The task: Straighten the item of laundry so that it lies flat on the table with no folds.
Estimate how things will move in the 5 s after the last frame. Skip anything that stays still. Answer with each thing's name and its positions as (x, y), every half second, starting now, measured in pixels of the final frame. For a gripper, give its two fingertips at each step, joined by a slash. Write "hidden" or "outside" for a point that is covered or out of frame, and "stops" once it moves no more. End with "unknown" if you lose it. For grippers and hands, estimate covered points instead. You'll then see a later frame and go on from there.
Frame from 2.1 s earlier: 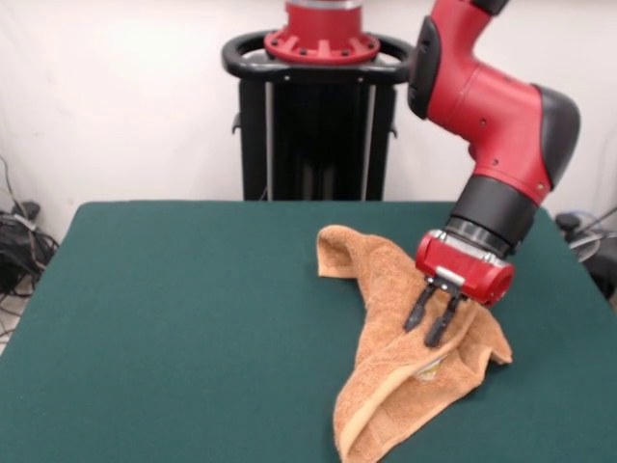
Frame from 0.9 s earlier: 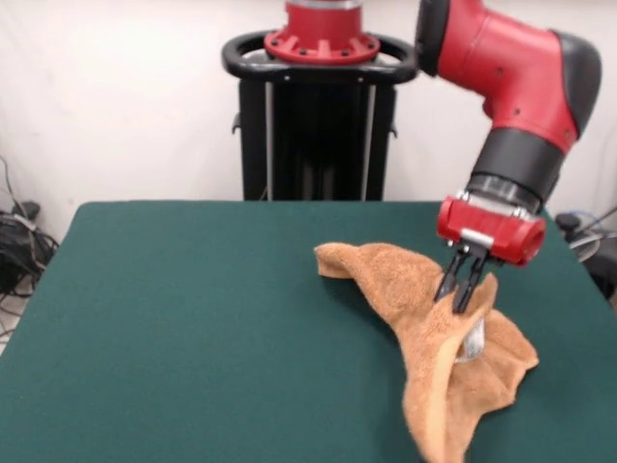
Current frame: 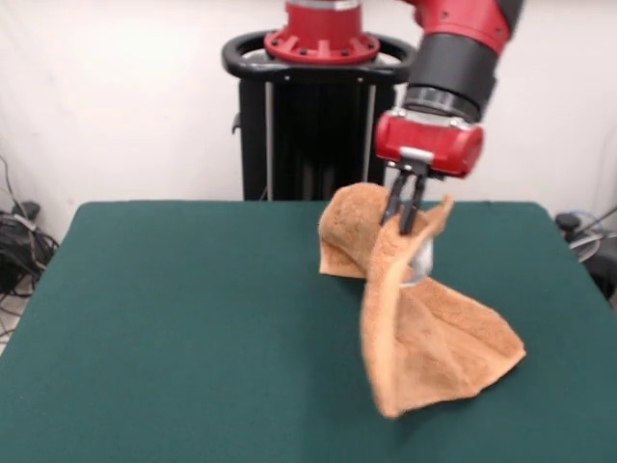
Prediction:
orange towel: (415, 307) (378, 304) (340, 295) (290, 273) (211, 230) (193, 204) (270, 207) (351, 237) (373, 272) (371, 286) (371, 293)
robot gripper: (383, 224)/(404, 232) (330, 217)/(349, 225) (287, 199)/(304, 206) (257, 161)/(272, 168) (200, 110)/(212, 117) (194, 79)/(207, 85) (299, 94)/(318, 101) (390, 148)/(410, 153) (396, 194)/(415, 199) (386, 212)/(404, 218) (390, 235)/(407, 241)

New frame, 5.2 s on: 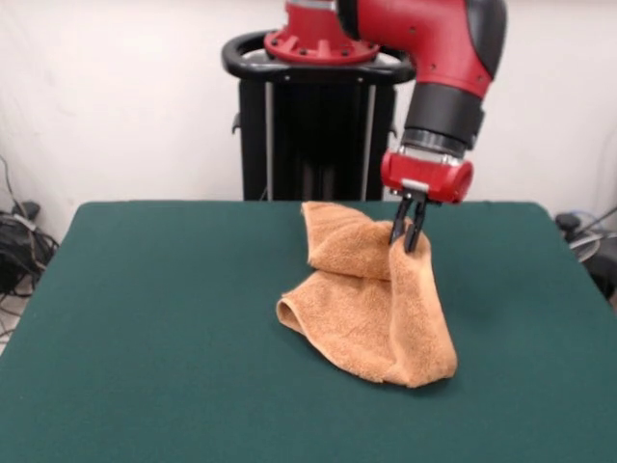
orange towel: (371, 296) (374, 300) (386, 301) (408, 301) (436, 306) (447, 310) (447, 318) stops
robot gripper: (392, 245)/(409, 252) (401, 254)/(418, 261) (439, 256)/(457, 265) (469, 255)/(489, 262) (501, 255)/(523, 260) (512, 256)/(537, 263) (507, 256)/(553, 266) (519, 251)/(565, 260) (527, 237)/(576, 245) (452, 249)/(498, 258) (416, 258)/(459, 268)

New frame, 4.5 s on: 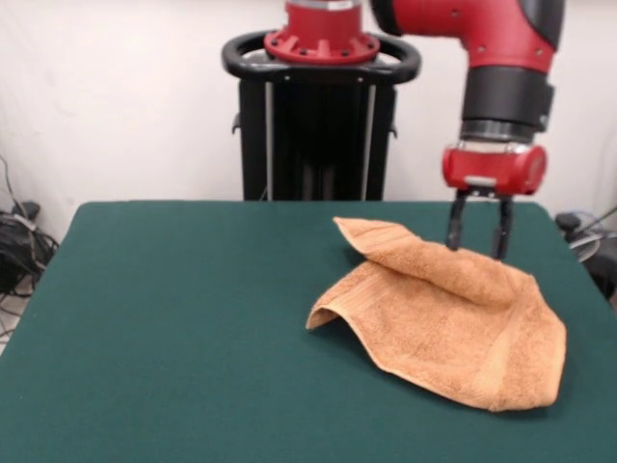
robot gripper: (452, 249)/(498, 258) (416, 258)/(459, 268) (361, 249)/(403, 258) (303, 241)/(342, 248) (319, 257)/(357, 265) (340, 280)/(376, 287) (353, 297)/(392, 306) (366, 307)/(405, 316) (366, 307)/(399, 317) (366, 304)/(382, 310) (359, 308)/(374, 313)

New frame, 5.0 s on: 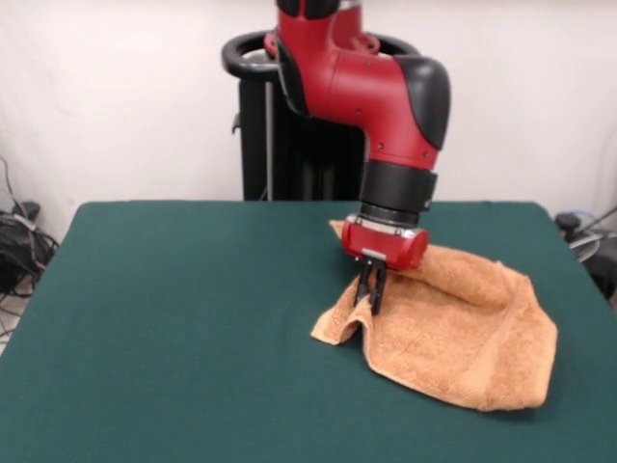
orange towel: (443, 321) (411, 321) (360, 326) (338, 313) (336, 314) (333, 315) (328, 320) (315, 329) stops
robot gripper: (359, 308)/(374, 313) (329, 305)/(344, 311) (280, 294)/(294, 300) (262, 262)/(281, 268) (277, 239)/(298, 245) (271, 243)/(292, 249) (257, 265)/(281, 273) (222, 298)/(268, 310) (219, 305)/(266, 316) (222, 298)/(270, 309) (223, 285)/(273, 297)

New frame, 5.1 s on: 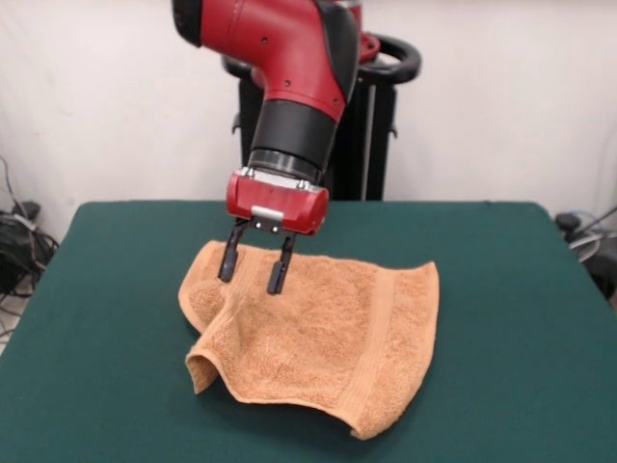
robot gripper: (224, 281)/(274, 293) (246, 289)/(295, 302) (282, 294)/(302, 300) (304, 293)/(318, 297) (333, 293)/(346, 297) (350, 289)/(363, 293) (354, 283)/(367, 287) (355, 279)/(368, 283) (358, 281)/(370, 286) (361, 287)/(372, 292) (362, 288)/(375, 294)

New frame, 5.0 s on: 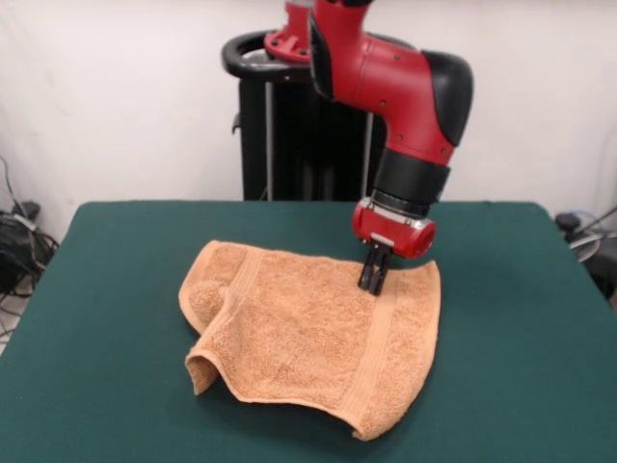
orange towel: (315, 332) (315, 332) (315, 332) (316, 332) (319, 333) (334, 335) (352, 336) (387, 327) (406, 324) stops
robot gripper: (362, 288)/(375, 294) (362, 288)/(375, 294) (362, 288)/(375, 294) (363, 289)/(375, 295) (367, 290)/(379, 296) (389, 294)/(402, 300) (423, 298)/(436, 304) (477, 299)/(489, 301) (510, 286)/(523, 287) (512, 272)/(525, 272) (482, 256)/(495, 258)

